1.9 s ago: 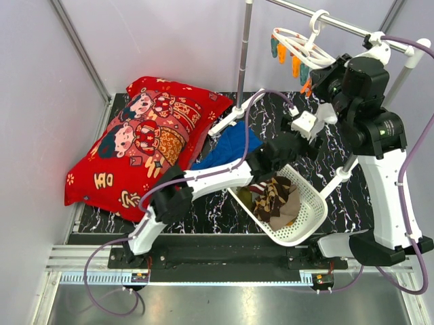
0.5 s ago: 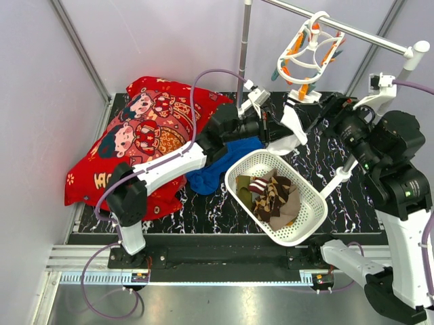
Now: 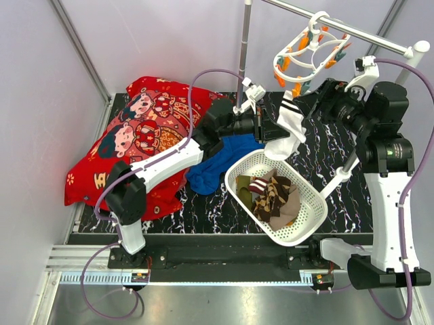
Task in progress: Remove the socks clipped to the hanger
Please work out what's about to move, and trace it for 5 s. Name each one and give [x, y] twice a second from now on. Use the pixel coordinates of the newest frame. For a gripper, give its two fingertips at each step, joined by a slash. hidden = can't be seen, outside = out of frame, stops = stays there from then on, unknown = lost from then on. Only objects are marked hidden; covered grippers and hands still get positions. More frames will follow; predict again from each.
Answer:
white sock with black stripes: [287, 129] [286, 131] [288, 131] [288, 131] [290, 129] [290, 128] [281, 129] [276, 131] stops
white sock with black stripes: [296, 124] [299, 122] [300, 120] [301, 120] [305, 115] [310, 113] [307, 116] [296, 121] stops
robot's left gripper: [289, 133]/[290, 133] [290, 134]/[290, 134] [289, 134]/[290, 135] [290, 132]/[291, 133] [282, 136]/[288, 145] [287, 139]/[287, 139] [277, 138]/[277, 138] [273, 143]/[273, 143] stops
robot's right gripper: [296, 100]/[313, 101] [296, 112]/[310, 113] [298, 129]/[309, 135] [299, 134]/[301, 135] [303, 128]/[303, 128] [298, 126]/[300, 129] [300, 99]/[315, 102] [292, 101]/[309, 98] [290, 95]/[307, 90] [288, 93]/[303, 89] [289, 90]/[300, 87]

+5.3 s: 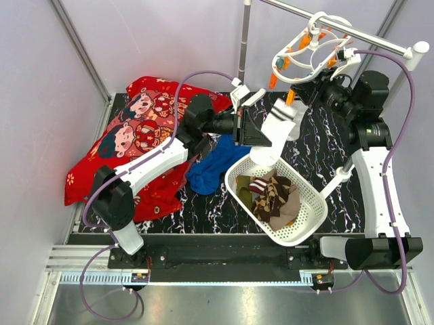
white sock with black stripes: [273, 133] [258, 161] [260, 171] [262, 182] [256, 184] stops
white sock with black stripes: [296, 118] [293, 121] [294, 119] [295, 117] [294, 119] [295, 115] [296, 111] [300, 110] [297, 110] [288, 122] [288, 126]
robot's left gripper: [272, 143]/[272, 143] [266, 151]/[266, 151] [270, 182]/[275, 187] [271, 165]/[281, 172] [255, 163]/[272, 174] [265, 121]/[284, 135] [280, 120]/[297, 133] [289, 117]/[309, 129] [294, 124]/[294, 124] [284, 137]/[284, 137] [285, 149]/[285, 149]
robot's right gripper: [294, 87]/[296, 86] [295, 86]/[295, 86] [296, 85]/[296, 85] [296, 84]/[296, 84] [297, 82]/[297, 82] [297, 77]/[297, 77] [299, 74]/[299, 74] [302, 74]/[302, 74] [304, 74]/[304, 74] [304, 82]/[312, 86] [313, 95]/[328, 99]

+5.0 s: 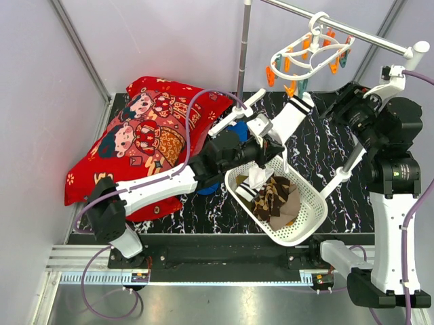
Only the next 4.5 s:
white sock with black stripes: [288, 126] [288, 130] [289, 132] [289, 138] [283, 174] [281, 179] [280, 184] [279, 179] [279, 176] [279, 175]
robot's left gripper: [284, 148]/[284, 148] [287, 155]/[287, 155] [288, 157]/[288, 157] [288, 158]/[288, 158] [286, 160]/[286, 160] [284, 170]/[284, 170] [274, 190]/[278, 193] [257, 167]/[272, 182] [190, 155]/[207, 171] [184, 158]/[204, 172]
robot's right gripper: [314, 94]/[328, 98] [300, 95]/[316, 95] [293, 91]/[309, 89] [295, 85]/[304, 83] [299, 80]/[300, 80] [294, 88]/[305, 87] [297, 113]/[317, 112] [305, 132]/[326, 136] [300, 158]/[318, 160] [294, 163]/[309, 163]

